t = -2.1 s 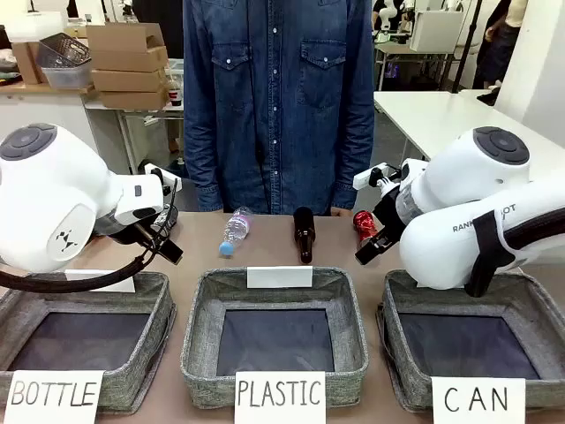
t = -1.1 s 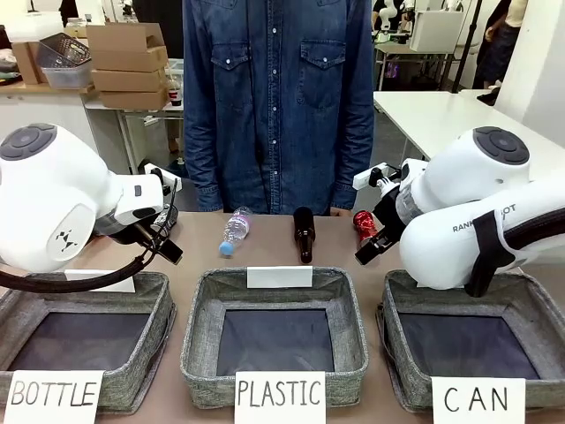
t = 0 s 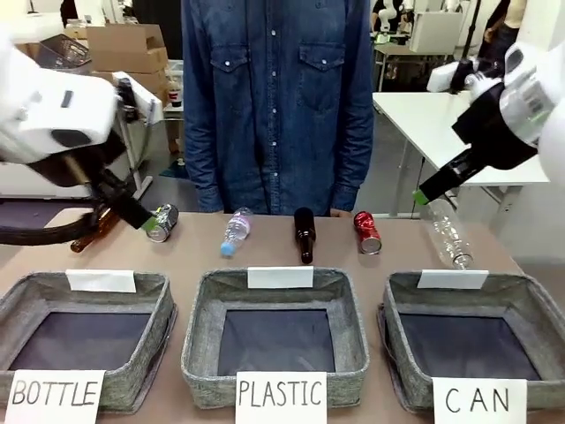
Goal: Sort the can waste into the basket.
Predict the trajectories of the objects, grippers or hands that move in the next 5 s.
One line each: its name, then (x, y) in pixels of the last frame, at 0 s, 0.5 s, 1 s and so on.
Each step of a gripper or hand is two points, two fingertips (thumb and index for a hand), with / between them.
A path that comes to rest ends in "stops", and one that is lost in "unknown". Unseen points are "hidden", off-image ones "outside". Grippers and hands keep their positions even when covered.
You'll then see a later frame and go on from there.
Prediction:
large clear plastic bottle: (447, 233) (447, 233) (447, 233) (447, 233) (442, 234) (275, 26) hidden (249, 270) (268, 335) stops
hand on the left: outside outside outside outside (221, 227)/(214, 242) (222, 226)/(215, 241) (220, 224)/(213, 240) (205, 221)/(198, 237) outside outside outside
hand on the right: (330, 227)/(335, 243) (330, 227)/(335, 243) (341, 218)/(347, 234) (395, 174)/(404, 192) (417, 224)/(450, 228) (263, 18)/(275, 9) outside (256, 262)/(273, 294) (285, 266)/(294, 292) (313, 215)/(319, 227) (309, 223)/(314, 238)
robot's left gripper: (146, 224)/(118, 190) (119, 193)/(105, 172) outside/(21, 128) (51, 110)/(65, 140) (16, 94)/(39, 128) (23, 97)/(45, 130) stops
robot's right gripper: (453, 174)/(419, 195) (445, 175)/(420, 173) (486, 164)/(498, 118) (491, 171)/(496, 123) (492, 172)/(501, 123) (488, 180)/(489, 137) (520, 180)/(521, 137) (507, 182)/(501, 144) (452, 192)/(423, 170) (442, 190)/(411, 171) (397, 216)/(365, 208)

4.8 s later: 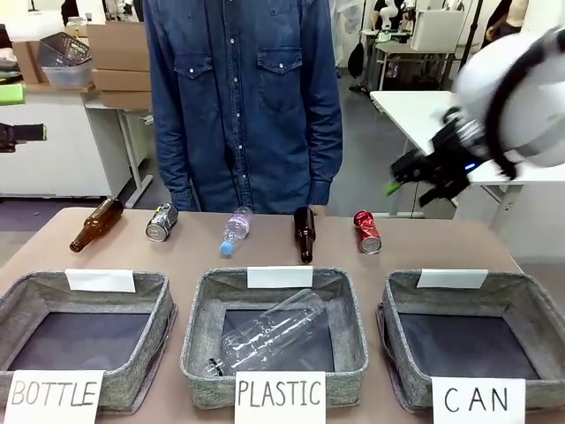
large clear plastic bottle: (268, 334) (268, 334) (268, 334) (268, 334) (268, 334) (268, 334) (279, 335) stops
small water bottle with blue cap: (236, 230) (236, 230) (236, 230) (244, 148) (252, 67) (263, 124) (227, 310) (225, 332) (224, 341) stops
red can: (366, 231) (366, 231) (366, 231) (370, 231) (373, 231) (383, 223) (477, 235) (512, 263) (501, 314) (482, 336) (480, 332)
hand on the left: outside (202, 223)/(196, 238) (255, 209)/(215, 226) (253, 136)/(223, 145) (251, 64)/(231, 65) (258, 119)/(240, 168) (244, 272)/(211, 305) (235, 201)/(226, 219) (217, 204)/(214, 218) outside outside
hand on the right: (310, 222)/(314, 237) (308, 226)/(313, 241) (320, 226)/(324, 242) (321, 227)/(326, 242) (323, 227)/(328, 243) (324, 228)/(329, 243) (325, 225)/(331, 241) (318, 227)/(323, 242) (307, 225)/(312, 240) outside outside
robot's right gripper: (420, 201)/(389, 188) (387, 229)/(356, 225) (384, 232)/(353, 231) (369, 233)/(362, 233) (373, 234)/(359, 234) (390, 223)/(375, 223) (499, 246)/(483, 246) (538, 278)/(525, 284) (540, 275)/(521, 285) (546, 267)/(519, 278) (525, 226)/(514, 205)

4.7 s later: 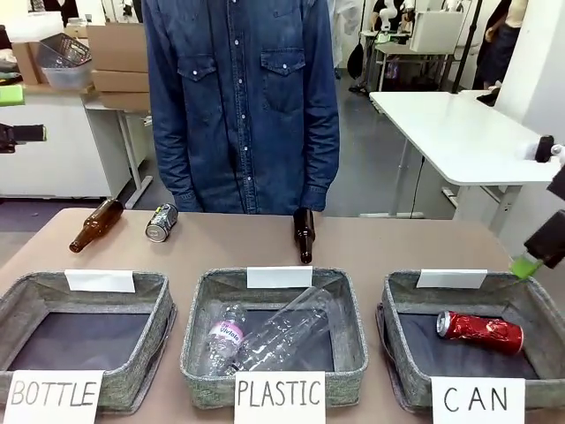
brown glass bottle: (98, 223) (98, 224) (99, 224) (99, 224) hidden hidden hidden (62, 335) (59, 335) stops
hand on the left: outside outside outside (116, 224)/(84, 227) outside outside outside (111, 254)/(64, 276) (166, 237)/(142, 255) (209, 224)/(203, 239) (214, 224)/(208, 239)
hand on the right: outside outside outside outside outside outside outside (313, 223)/(319, 238) (308, 223)/(313, 238) (305, 218)/(310, 231) (306, 205)/(311, 213)
robot's left gripper: (22, 98)/(44, 131) (22, 98)/(44, 131) (22, 98)/(44, 131) (22, 98)/(44, 131) (22, 98)/(44, 131) outside/(22, 143) outside outside outside (27, 140)/(10, 158) (120, 200)/(89, 198)
robot's right gripper: (540, 260)/(514, 265) (525, 197)/(532, 159) (517, 203)/(520, 166) (522, 203)/(525, 165) stops

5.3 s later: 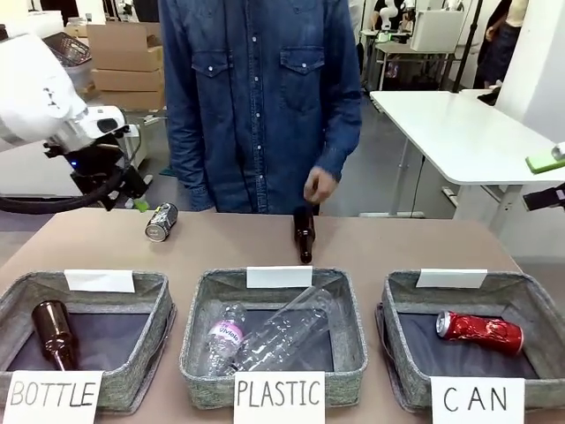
black soda can: (162, 223) (162, 223) (162, 223) (162, 223) hidden hidden hidden hidden hidden (154, 194) (259, 222)
dark brown glass bottle: (305, 233) hidden hidden hidden hidden hidden (83, 186) (92, 277) (96, 332) (90, 335) (91, 334)
hand on the left: (217, 223)/(212, 238) (230, 194)/(226, 210) (244, 164)/(241, 182) (243, 140)/(238, 159) (185, 144)/(168, 161) (127, 148)/(97, 162) (114, 155)/(83, 167) (171, 168)/(155, 178) (205, 176)/(198, 184) outside outside
hand on the right: (306, 197)/(312, 202) outside outside outside outside outside (324, 217)/(328, 231) (318, 220)/(323, 235) (312, 223)/(317, 238) (305, 224)/(310, 239) (309, 222)/(314, 237)
robot's left gripper: (141, 209)/(111, 207) (154, 212)/(123, 213) (171, 217)/(149, 219) (163, 224)/(156, 224) (165, 223)/(152, 224) (83, 181)/(70, 185) outside outside outside (158, 198)/(152, 200) (286, 239)/(276, 239)
robot's right gripper: (522, 204)/(525, 167) (522, 204)/(525, 167) (522, 204)/(525, 167) (522, 204)/(525, 167) (522, 204)/(525, 167) (523, 203)/(526, 167) (523, 203)/(526, 166) (523, 203)/(526, 166) (523, 203)/(526, 166) (542, 203)/(541, 167) outside

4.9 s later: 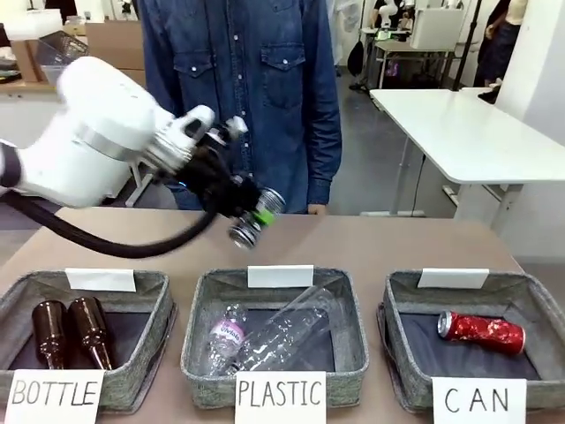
black soda can: (257, 218) (267, 236) (345, 240) (378, 264) (410, 287) (446, 329) (475, 369) (473, 364) stops
robot's left gripper: (272, 225)/(262, 227) (281, 237)/(271, 238) (359, 250)/(351, 243) (433, 282)/(428, 271) (464, 287)/(458, 276) (460, 289)/(452, 272) (455, 278)/(443, 256) (390, 206)/(366, 204) (253, 111)/(244, 149) (114, 128)/(136, 174) (140, 135)/(155, 179)
robot's right gripper: outside outside outside outside outside outside outside outside (465, 201)/(445, 169) (420, 164)/(416, 108) (421, 165)/(417, 109)

